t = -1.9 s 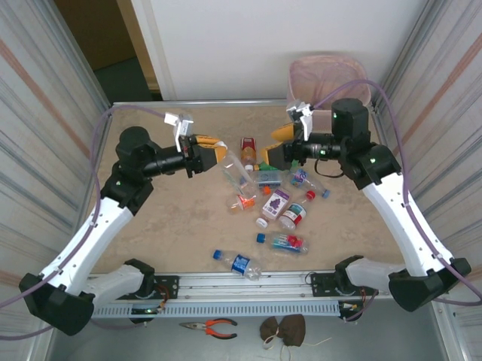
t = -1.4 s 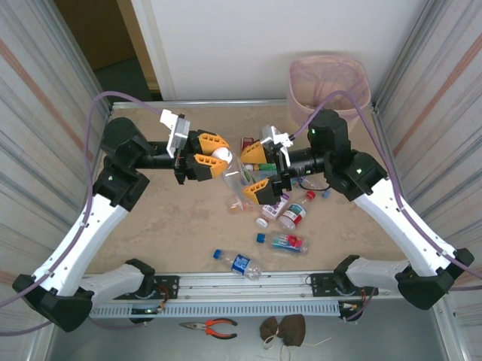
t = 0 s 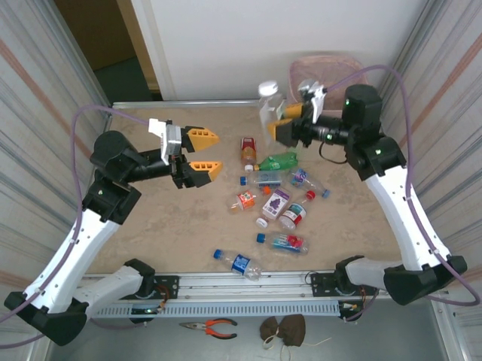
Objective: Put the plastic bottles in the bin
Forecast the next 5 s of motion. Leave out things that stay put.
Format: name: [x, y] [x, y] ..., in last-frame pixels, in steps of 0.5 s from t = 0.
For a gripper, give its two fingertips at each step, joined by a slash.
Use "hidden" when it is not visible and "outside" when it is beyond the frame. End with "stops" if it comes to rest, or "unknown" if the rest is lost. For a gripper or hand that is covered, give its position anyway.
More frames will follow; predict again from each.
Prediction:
clear bottle with white cap: [273, 116] [309, 69] [313, 84] hidden hidden hidden hidden hidden hidden hidden hidden
Pepsi bottle with blue cap: [239, 264] [239, 264] [239, 264] [239, 264] [239, 264] [239, 264] [239, 264] [239, 264] [239, 264] [239, 264] [234, 246]
robot's left gripper: [218, 141]/[222, 165] [218, 143]/[221, 166] [216, 142]/[222, 164] [216, 143]/[222, 163] [215, 143]/[222, 160] [206, 162]/[216, 162] [192, 211]/[205, 199] [200, 248]/[215, 232] [212, 260]/[224, 244] [215, 260]/[222, 250] [214, 256]/[218, 249]
robot's right gripper: [270, 125]/[279, 114] [302, 69]/[317, 71] [306, 87]/[321, 88] [299, 105]/[312, 106] [297, 107]/[314, 108] [309, 88]/[329, 88] [318, 96]/[339, 97] [320, 111]/[341, 113] stops

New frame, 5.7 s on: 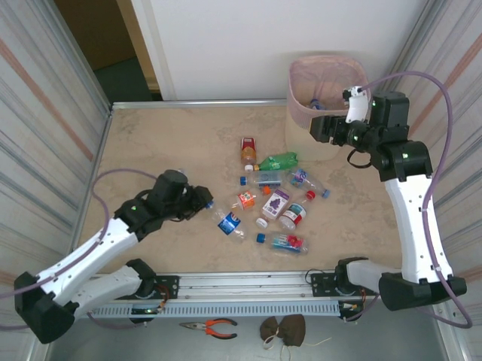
Pepsi bottle with blue cap: [227, 222] [228, 196] [232, 186] [232, 185] [231, 183] [238, 173] [267, 144] [319, 98] [334, 82] [332, 95] [333, 102]
robot's left gripper: [206, 201]/[211, 197] [213, 163]/[217, 164] [225, 156]/[226, 164] [226, 156]/[225, 164] [225, 155]/[225, 163] [224, 147]/[225, 164] [214, 144]/[219, 166] [212, 149]/[218, 169] [212, 150]/[219, 170] [215, 152]/[222, 169] [216, 153]/[223, 170]
robot's right gripper: [313, 122]/[332, 121] [280, 144]/[294, 135] [249, 178]/[257, 157] [230, 198]/[235, 171] [224, 194]/[229, 174] [225, 189]/[230, 173] [256, 152]/[265, 140] [312, 95]/[325, 93] [328, 74]/[341, 75] [325, 97]/[338, 98] [322, 110]/[338, 111]

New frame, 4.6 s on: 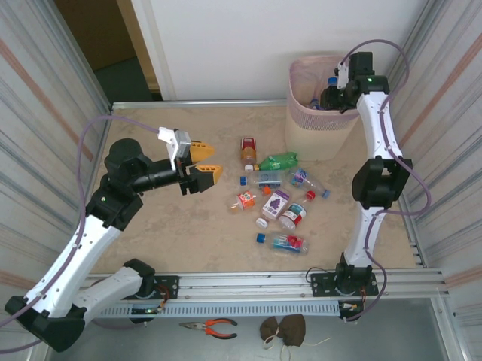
bottle with orange label and cap: [247, 199] [247, 199] [247, 199] [247, 199] [247, 199] [247, 199] [248, 199] [248, 195] [253, 185] [266, 167] [268, 165]
robot's left gripper: [215, 152]/[222, 169] [216, 153]/[223, 170] [219, 157]/[226, 173] [221, 166]/[229, 180] [227, 184]/[237, 198] [228, 194]/[238, 210] [230, 201]/[236, 214] [226, 204]/[233, 216] [235, 191]/[243, 204] [255, 180]/[260, 193] [260, 177]/[264, 190]
robot's right gripper: [325, 102]/[337, 103] [321, 111]/[338, 111] [326, 98]/[345, 98] [330, 91]/[352, 90] [331, 121]/[352, 122] [332, 141]/[353, 142] [332, 146]/[353, 147] [333, 146]/[354, 147] [320, 148]/[337, 149] [300, 139]/[312, 137] [278, 141]/[286, 138]

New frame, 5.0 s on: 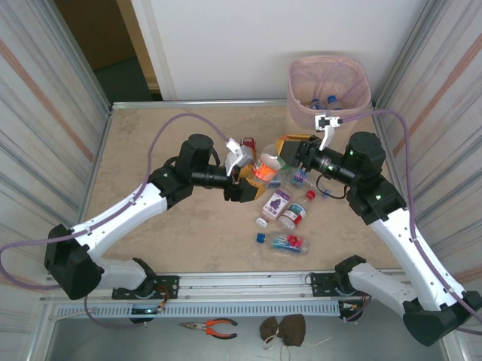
bottle with orange label and cap: [268, 165] [272, 158] [291, 130] [322, 86] [330, 75] [331, 78] [322, 89] [320, 92] [318, 94] stops
robot's left gripper: [260, 177]/[264, 190] [260, 176]/[264, 190] [242, 159]/[249, 177] [231, 154]/[240, 169] [233, 153]/[243, 166] [234, 149]/[245, 161] [236, 151]/[246, 161] [236, 151]/[246, 161] [232, 147]/[245, 153] [224, 151]/[242, 149] [233, 151]/[254, 149]
robot's right gripper: [278, 141]/[286, 138] [280, 139]/[285, 137] [309, 106]/[316, 107] [350, 55]/[356, 58] [347, 55]/[353, 59] [338, 48]/[347, 48] [314, 73]/[325, 68] [304, 77]/[322, 70] [313, 56]/[335, 51] [326, 80]/[349, 78] [331, 98]/[355, 96]

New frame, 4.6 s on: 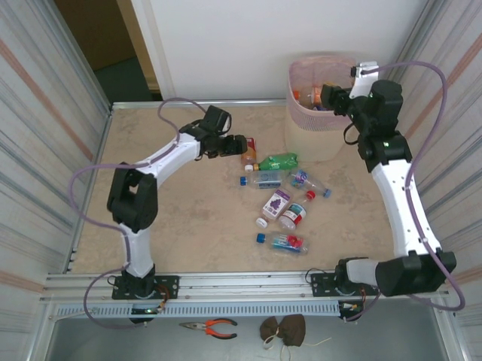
amber bottle with red label: [249, 153] [249, 153] [245, 154] [241, 148] [237, 141] [234, 137] [234, 140] [234, 141] [239, 136] [268, 110] [314, 83]
robot's left gripper: [224, 152]/[243, 149] [234, 152]/[255, 150] [236, 154]/[252, 153] [226, 150]/[241, 150] [225, 129]/[238, 133] [231, 133]/[240, 144] [237, 137]/[244, 150] [237, 138]/[245, 152] [233, 136]/[243, 156] [225, 142]/[236, 163] [225, 143]/[236, 163]
robot's right gripper: [329, 84]/[352, 82] [331, 99]/[354, 97] [330, 100]/[352, 98] [323, 101]/[345, 99] [299, 110]/[318, 108] [268, 118]/[285, 118] [240, 132]/[258, 132] [234, 134]/[249, 135] [237, 133]/[249, 134] [272, 96]/[284, 100] [329, 68]/[340, 76]

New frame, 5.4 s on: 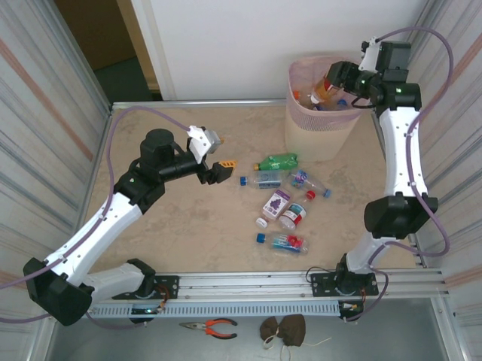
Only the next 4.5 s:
amber bottle with red label: [326, 86] [313, 95] [305, 98] stops
clear bottle with pale blue label: [263, 179] [263, 179] [263, 179] [263, 179] [263, 179] [263, 179] [263, 179] [262, 180] [261, 175] [265, 151]
robot's left gripper: [224, 143]/[236, 163] [224, 143]/[236, 163] [224, 143]/[236, 162] [226, 144]/[238, 163] [235, 162]/[244, 177] [240, 167]/[245, 184] [246, 173]/[248, 188] [245, 181]/[246, 188] [239, 181]/[240, 188] [246, 163]/[249, 171]
robot's right gripper: [331, 73]/[344, 78] [306, 98]/[321, 102] [308, 93]/[326, 96] [312, 92]/[323, 94] [323, 93]/[337, 95] [344, 106]/[358, 110] [342, 113]/[356, 117] [342, 113]/[356, 117] [340, 114]/[353, 118] [318, 118]/[329, 122]

